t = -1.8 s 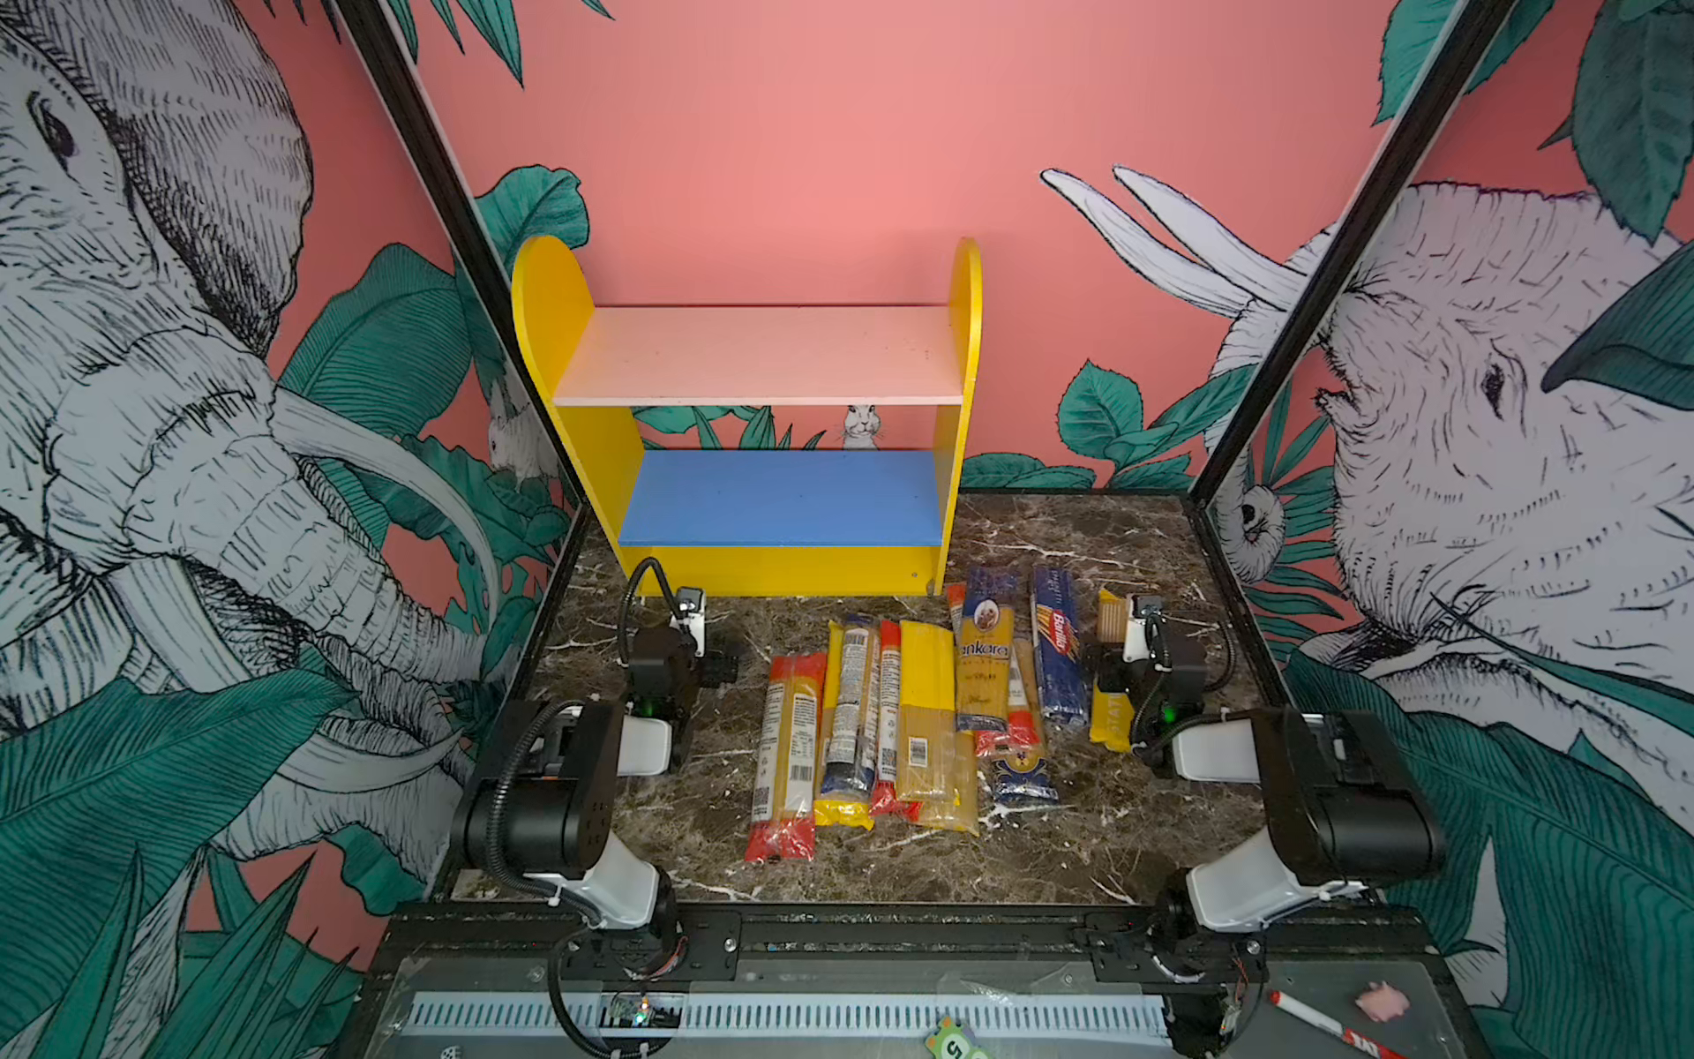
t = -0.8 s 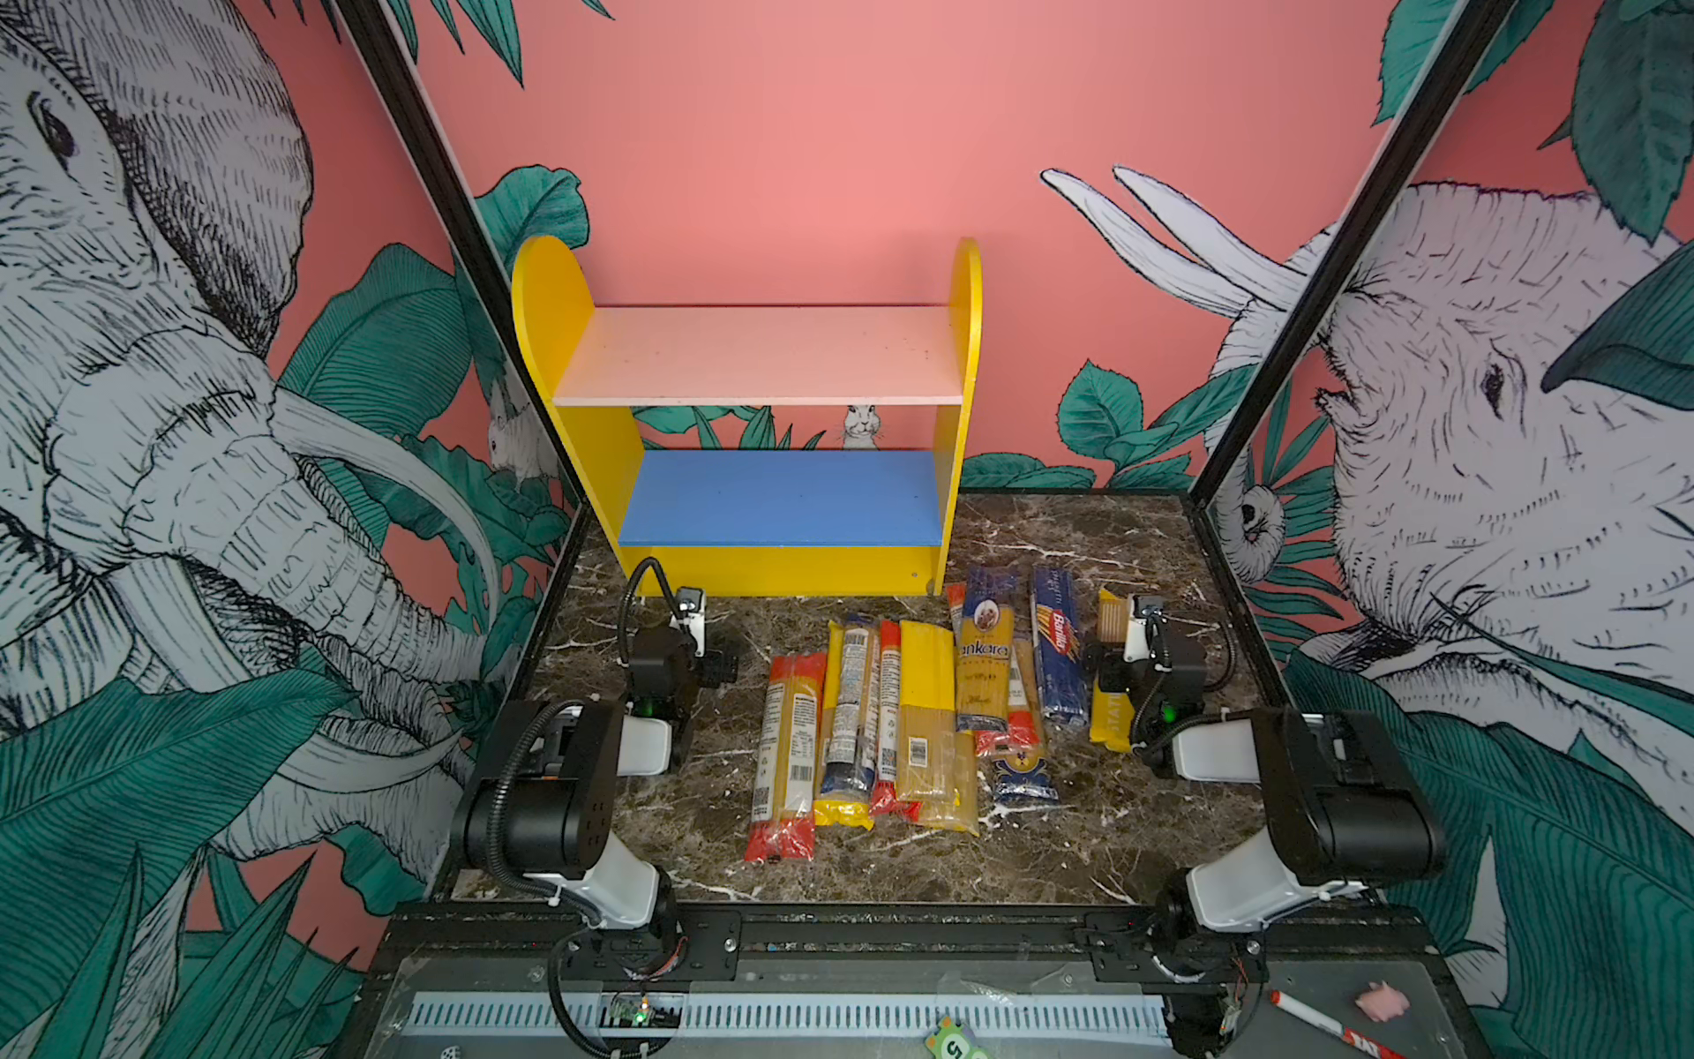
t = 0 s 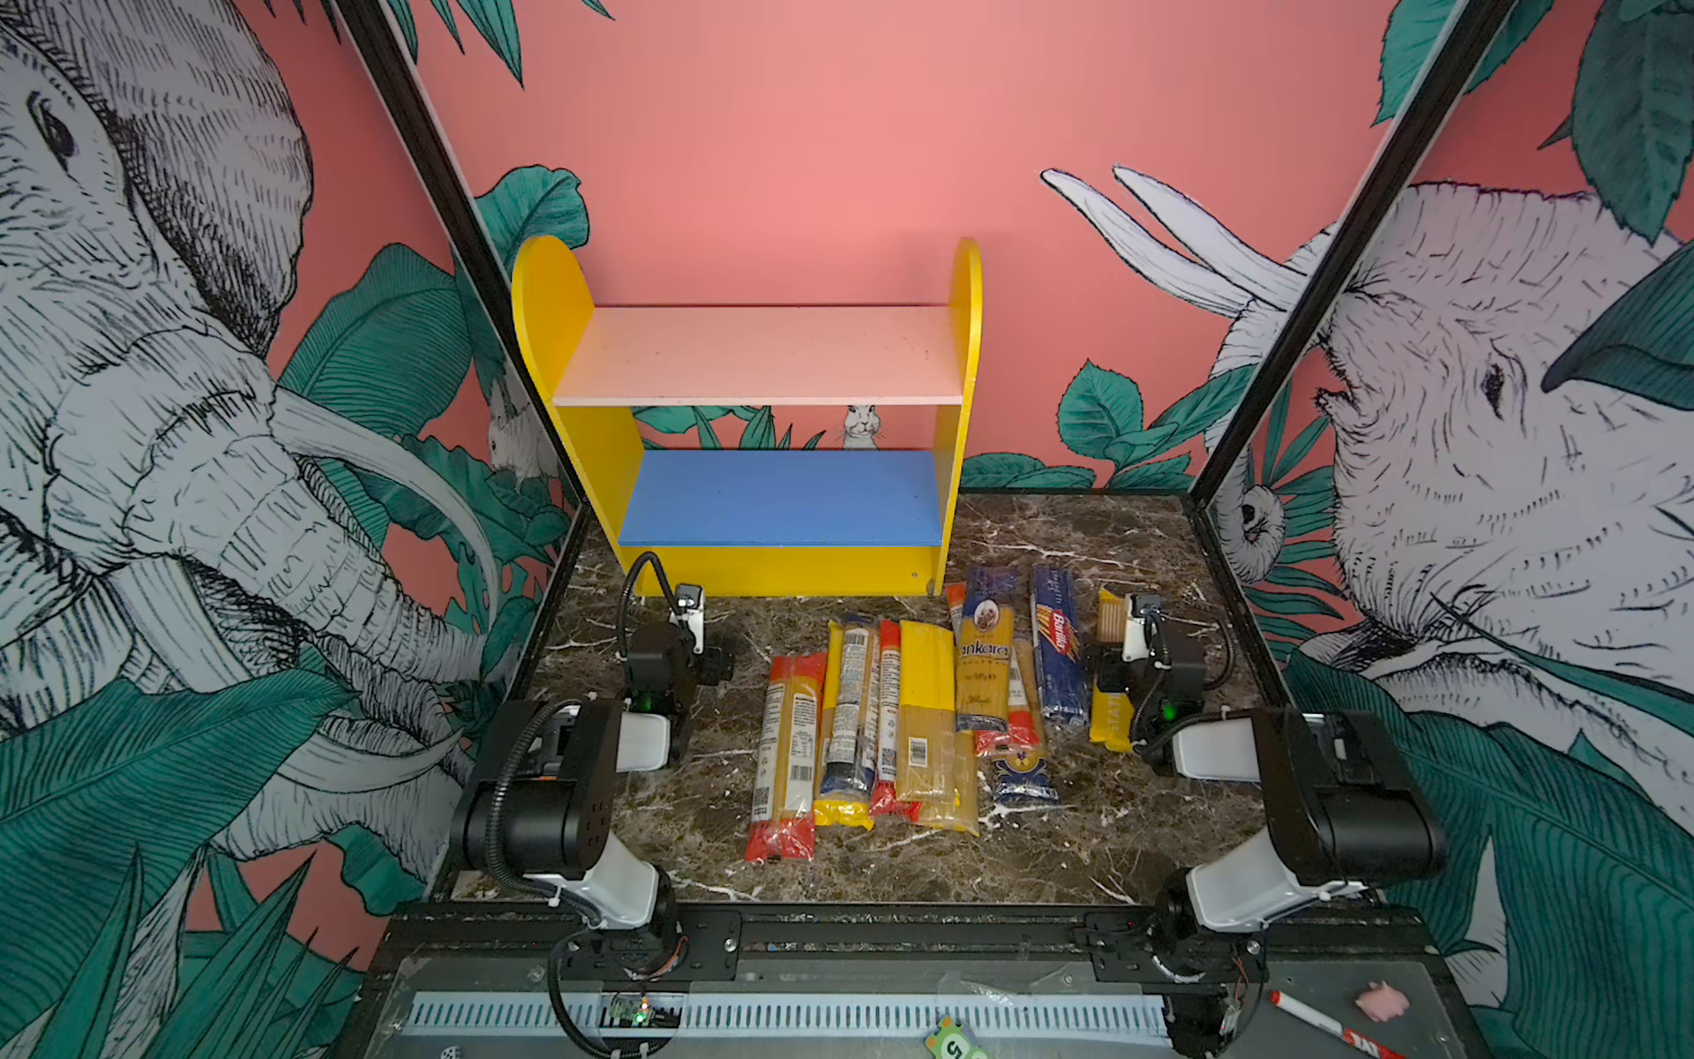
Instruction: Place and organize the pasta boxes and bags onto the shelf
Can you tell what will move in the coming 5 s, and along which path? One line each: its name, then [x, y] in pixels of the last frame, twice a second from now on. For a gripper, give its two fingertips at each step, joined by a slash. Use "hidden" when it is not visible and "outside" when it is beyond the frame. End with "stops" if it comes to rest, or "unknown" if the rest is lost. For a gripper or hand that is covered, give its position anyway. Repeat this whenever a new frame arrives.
robot's left gripper: [671, 620]/[726, 626] [655, 560]/[711, 562] [718, 619]/[775, 623] [751, 758]/[809, 763] [744, 790]/[807, 784] [761, 821]/[823, 813] [760, 824]/[821, 810] [750, 814]/[810, 798] [735, 798]/[795, 786] [748, 792]/[807, 786] [783, 777]/[794, 775]
robot's right gripper: [1082, 626]/[1141, 625] [1099, 581]/[1165, 583] [1131, 600]/[1207, 614] [1100, 641]/[1174, 652] [1105, 665]/[1180, 679] [1097, 655]/[1171, 668] stops

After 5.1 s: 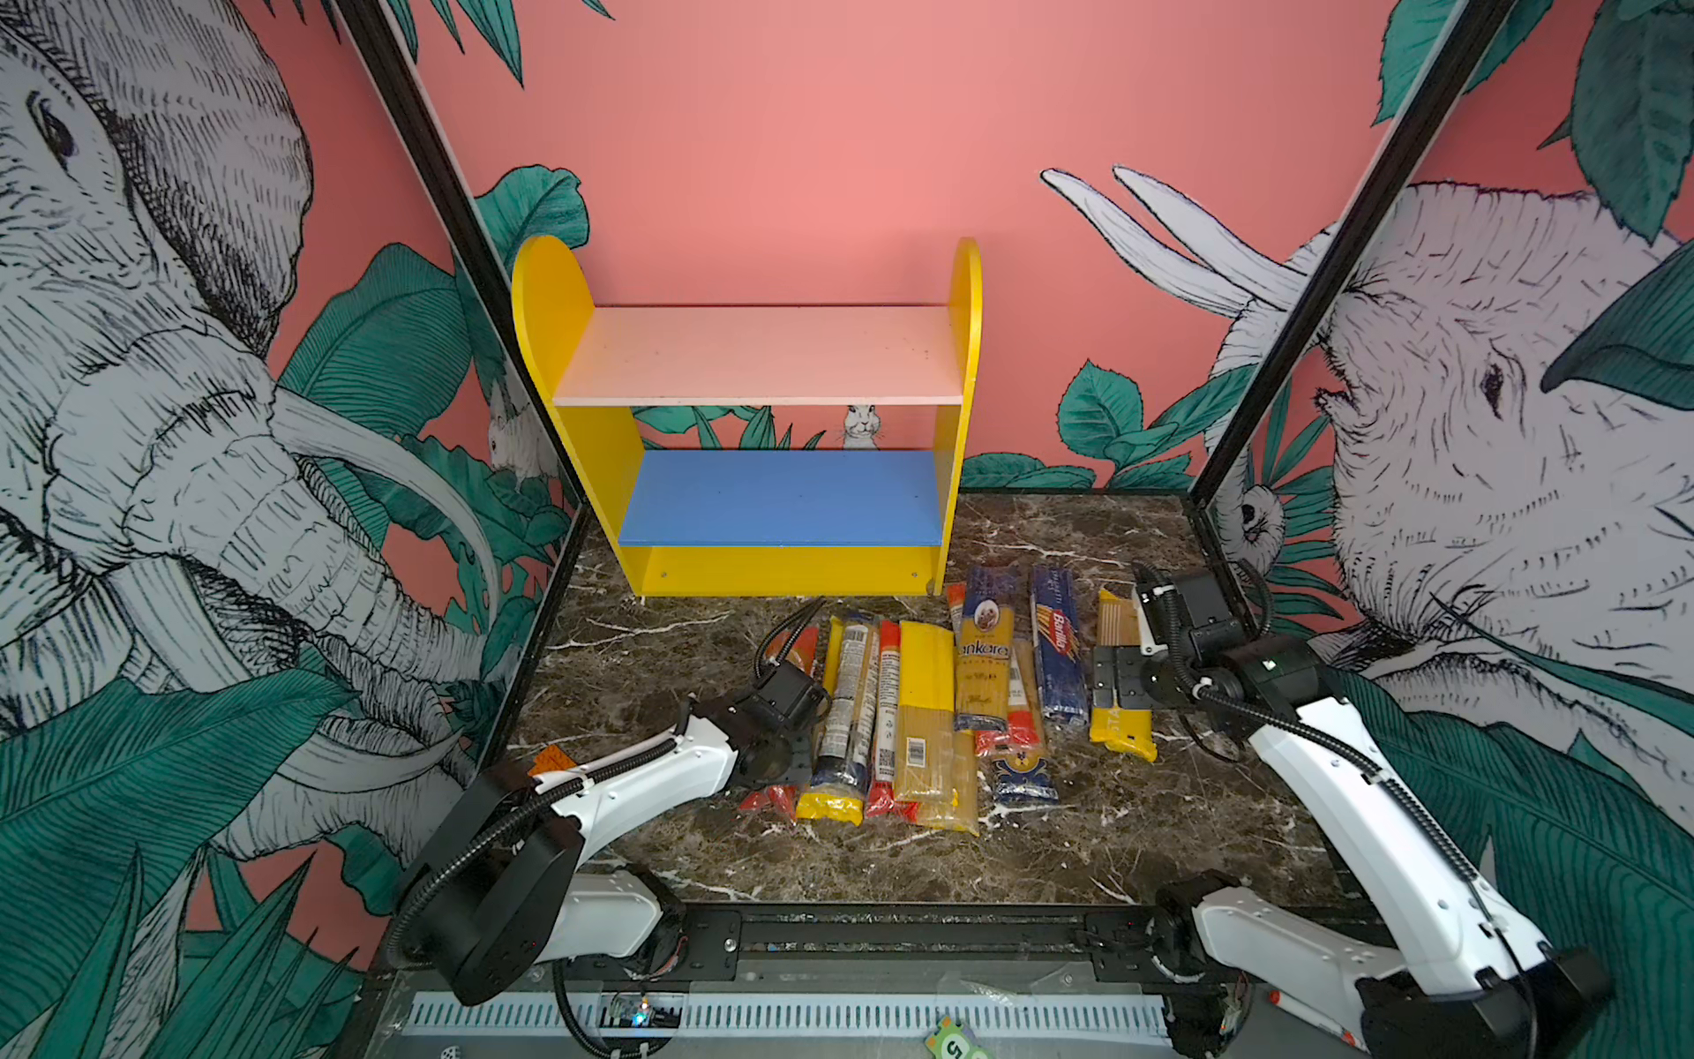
red-ended spaghetti bag: [783, 728] [773, 736] [752, 648] [729, 527] [700, 385] [661, 312] [618, 300] [601, 328] [604, 347] stops
robot's left gripper: [787, 770]/[799, 768] [771, 773]/[786, 772] [747, 701]/[764, 701] [723, 573]/[743, 576] [683, 447]/[705, 452] [616, 352]/[636, 356] [604, 353]/[620, 358] [556, 348]/[596, 362] [554, 338]/[625, 353] [647, 402]/[726, 415] [774, 616]/[839, 627]
robot's right gripper: [1092, 667]/[1166, 671] [1082, 667]/[1154, 670] [1066, 661]/[1136, 664] [1060, 621]/[1126, 621] [996, 563]/[1045, 557] [931, 519]/[985, 512] [917, 497]/[973, 490] [909, 484]/[966, 477] [916, 497]/[976, 490] [980, 547]/[1045, 534] [1025, 633]/[1089, 618]

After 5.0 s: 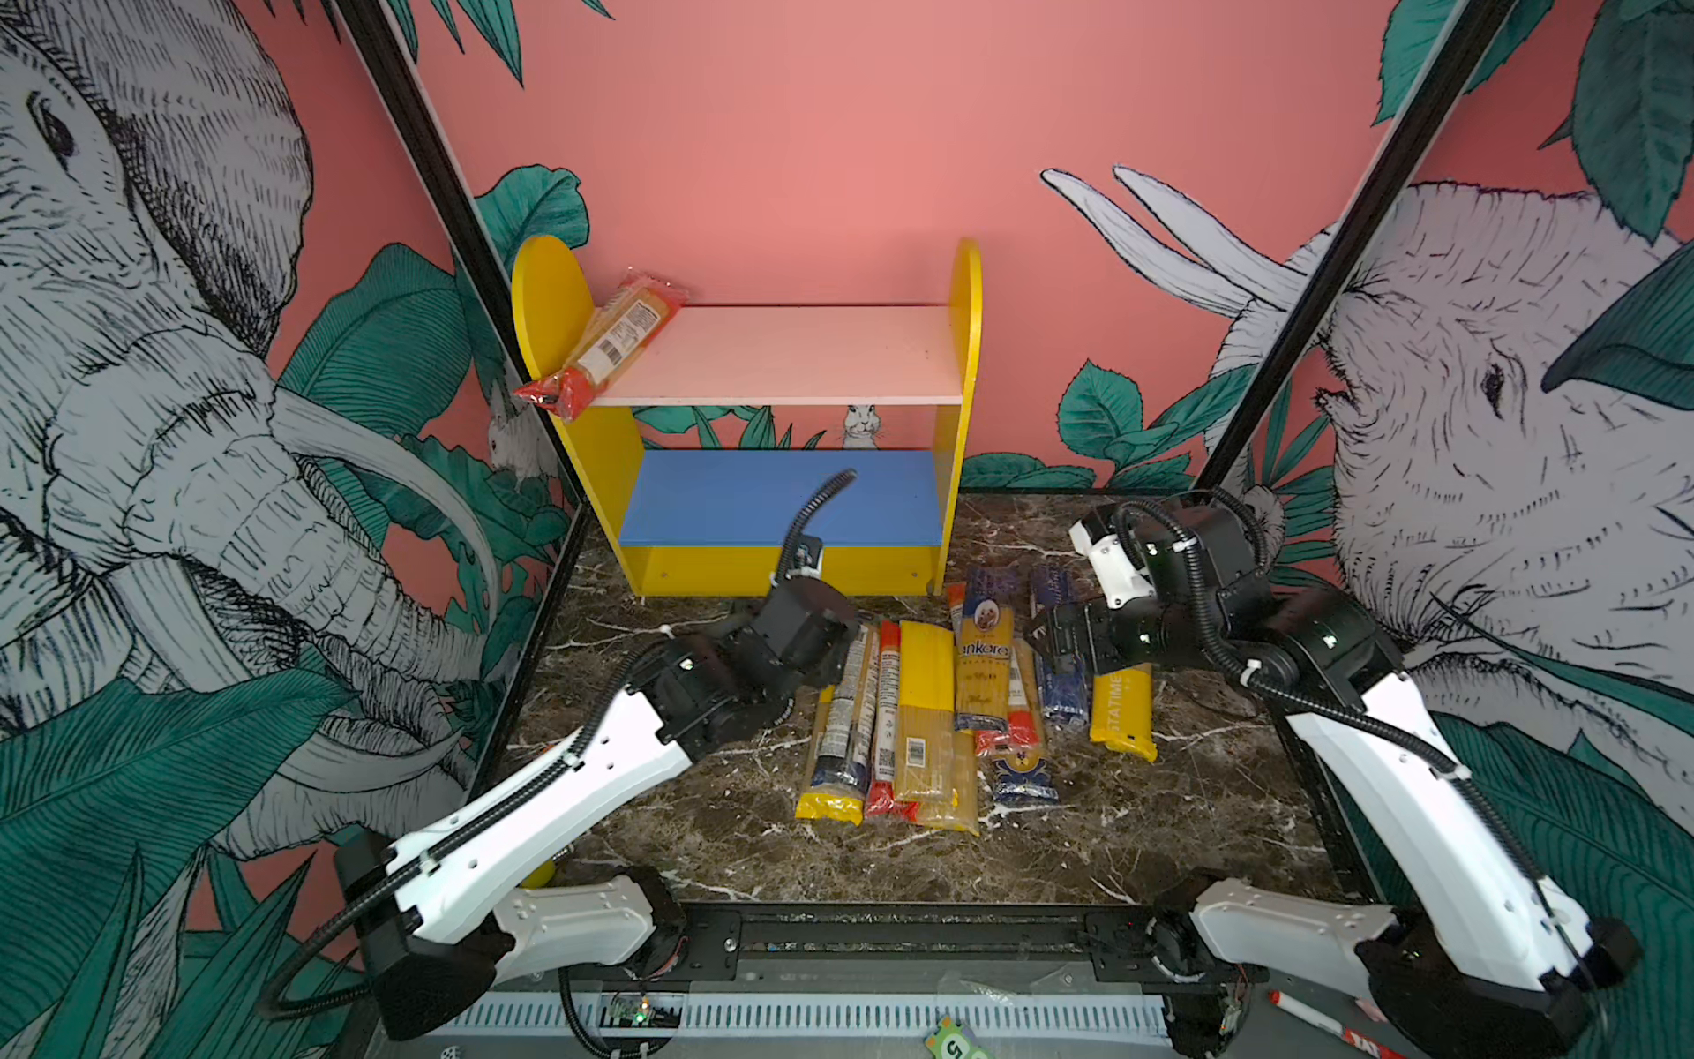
blue-ended spaghetti bag: [844, 707] [844, 707] [844, 707] [844, 707] [844, 703] [844, 702] [842, 699] [832, 692] [833, 695] [811, 634] [781, 545]
robot's left gripper: [774, 616]/[839, 627] [812, 730]/[870, 739] [823, 762]/[879, 771] [815, 758]/[867, 764] [824, 746]/[868, 754] [828, 739]/[871, 749] [833, 734]/[852, 739] [820, 733]/[841, 737] [832, 740]/[853, 746] [820, 720]/[842, 725] [751, 633]/[778, 639]

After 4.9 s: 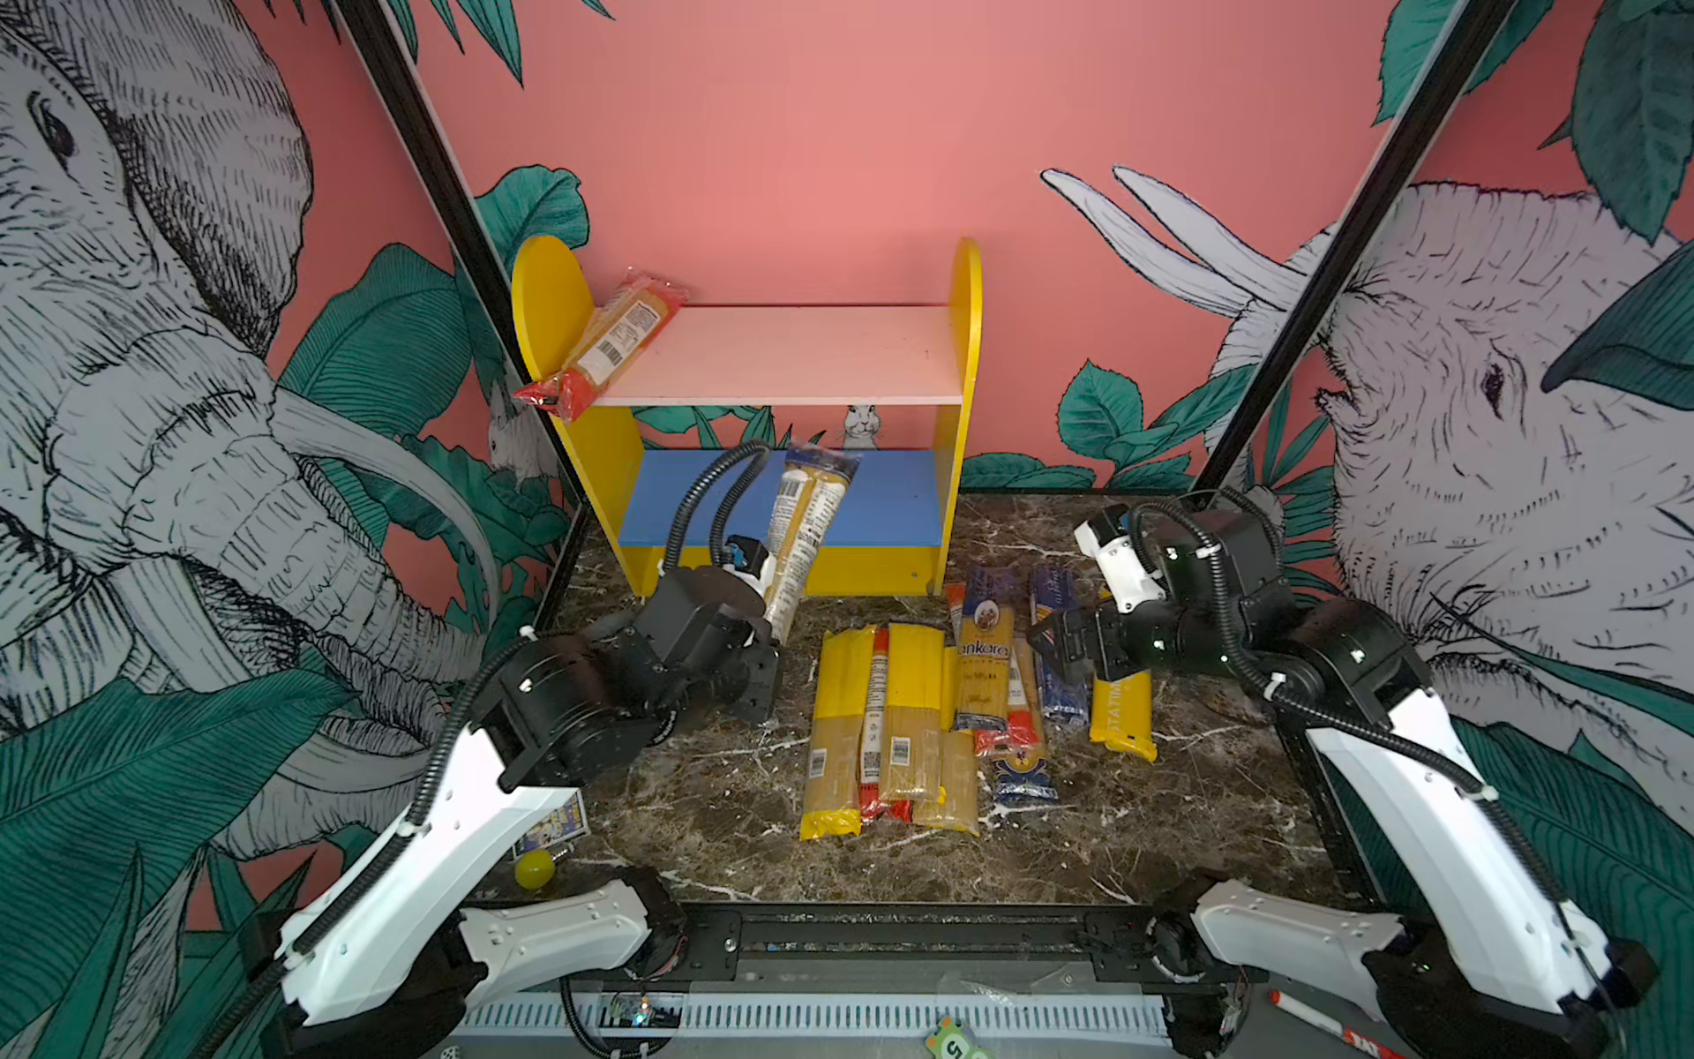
blue-ended spaghetti bag: [786, 567] [750, 400] [719, 327] [690, 302] [665, 293] [662, 347] stops
robot's left gripper: [764, 649]/[790, 655] [724, 470]/[756, 479] [683, 393]/[711, 400] [653, 368]/[679, 375] [637, 362]/[663, 370] [599, 321]/[673, 336] [615, 343]/[692, 356] [685, 519]/[756, 524] [777, 732]/[835, 736] [803, 756]/[858, 754] [806, 774]/[863, 770]
robot's right gripper: [1028, 636]/[1090, 617] [1005, 590]/[1066, 570] [953, 538]/[1015, 518] [909, 497]/[972, 482] [903, 496]/[966, 484] [919, 505]/[985, 495] [955, 540]/[1025, 529] [1008, 606]/[1077, 590] [1045, 648]/[1114, 628] [1029, 676]/[1093, 658] [991, 730]/[1047, 712]

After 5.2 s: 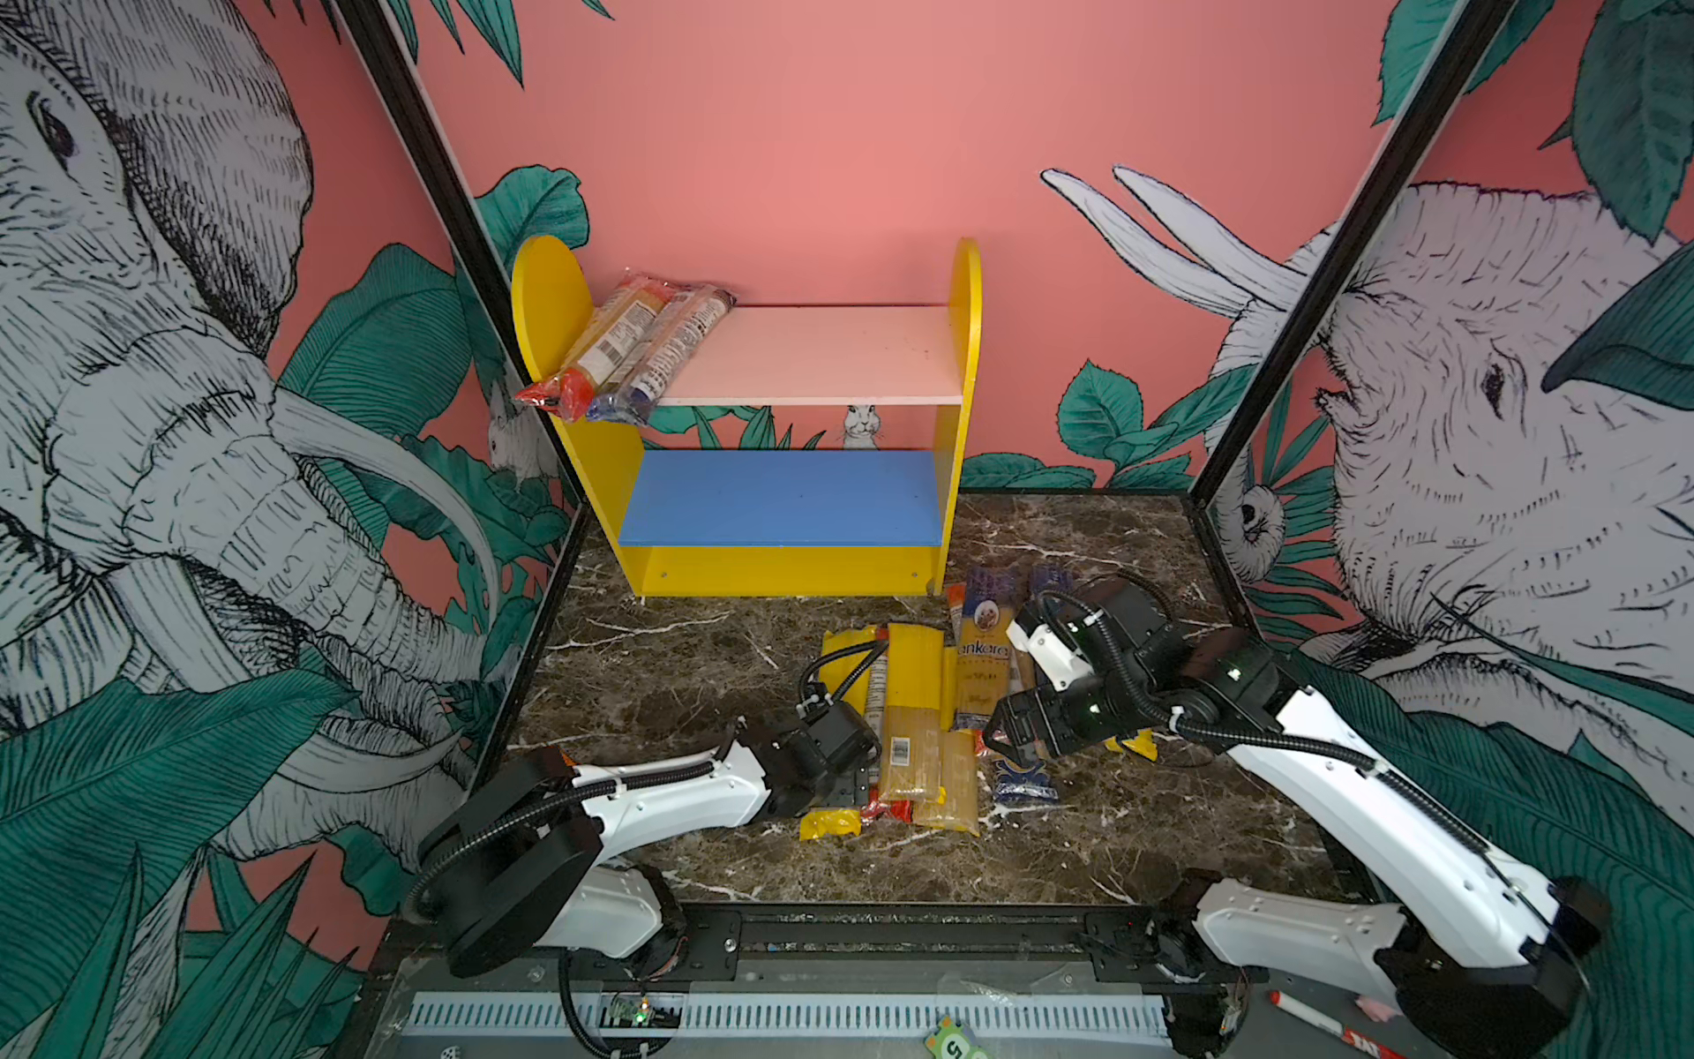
yellow-ended spaghetti bag: [839, 733] [841, 731] [833, 725] [771, 708] [750, 567] [755, 414] [765, 330] [745, 315] [726, 340] [715, 355] [715, 355]
robot's left gripper: [809, 777]/[866, 773] [832, 757]/[863, 753] [837, 765]/[850, 763] [769, 742]/[784, 741] [733, 633]/[751, 635] [734, 448]/[754, 454] [731, 351]/[749, 357] [690, 326]/[707, 332] [667, 301]/[720, 313] [649, 309]/[714, 319] [714, 470]/[778, 481]
robot's right gripper: [984, 738]/[1040, 720] [983, 738]/[1039, 720] [969, 714]/[1025, 694] [947, 702]/[1000, 681] [934, 671]/[985, 649] [928, 626]/[982, 599] [883, 532]/[942, 505] [874, 501]/[937, 477] [897, 498]/[959, 481] [926, 528]/[989, 511] [979, 596]/[1043, 577]

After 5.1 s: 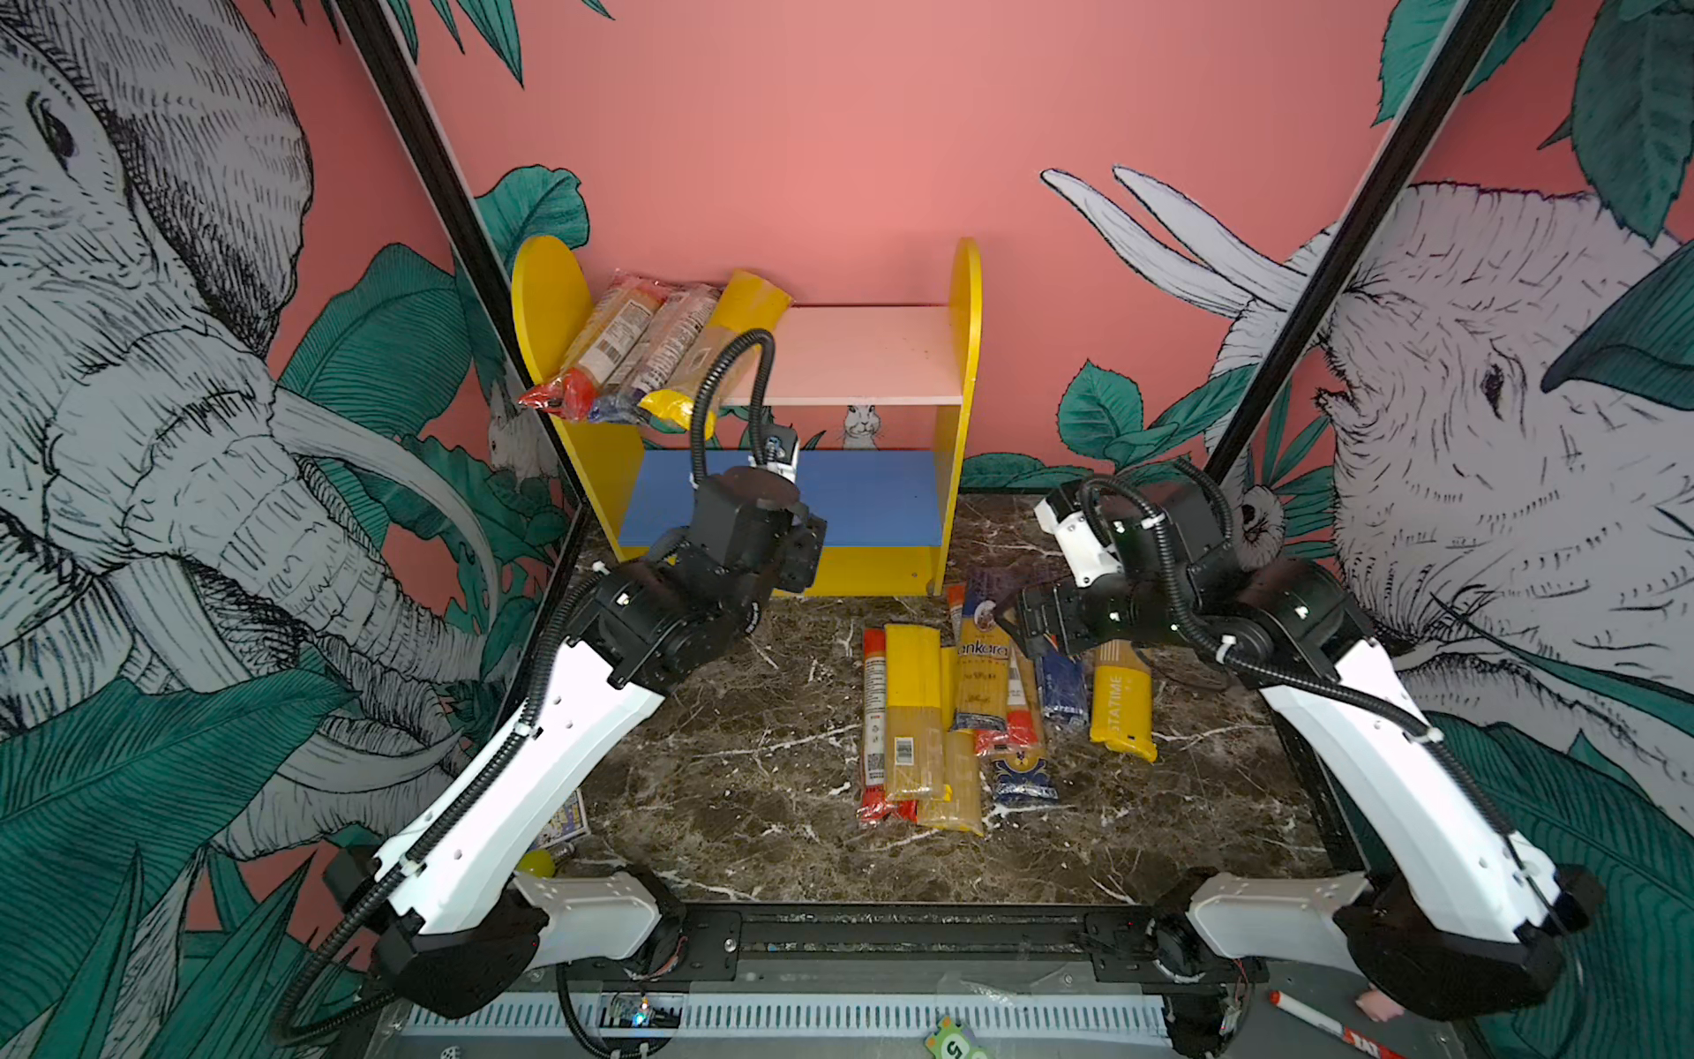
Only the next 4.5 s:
yellow-topped spaghetti bag with barcode: [913, 712] [913, 712] [913, 712] [914, 711] [914, 708] [899, 696] [823, 600] [756, 446] [762, 336] [773, 317]
robot's left gripper: [756, 511]/[817, 523] [848, 681]/[899, 693] [892, 739]/[952, 751] [903, 753]/[962, 761] [921, 754]/[937, 755] [889, 747]/[909, 750] [820, 673]/[844, 678] [715, 508]/[746, 515] [752, 393]/[777, 400] [768, 368]/[791, 373]
robot's right gripper: [997, 616]/[1061, 596] [1054, 688]/[1119, 666] [1078, 724]/[1141, 699] [1102, 756]/[1163, 725] [1110, 764]/[1171, 731] [1102, 763]/[1160, 730] [1058, 727]/[1113, 698] [994, 647]/[1052, 627] [958, 598]/[1018, 583] [959, 578]/[1024, 567]

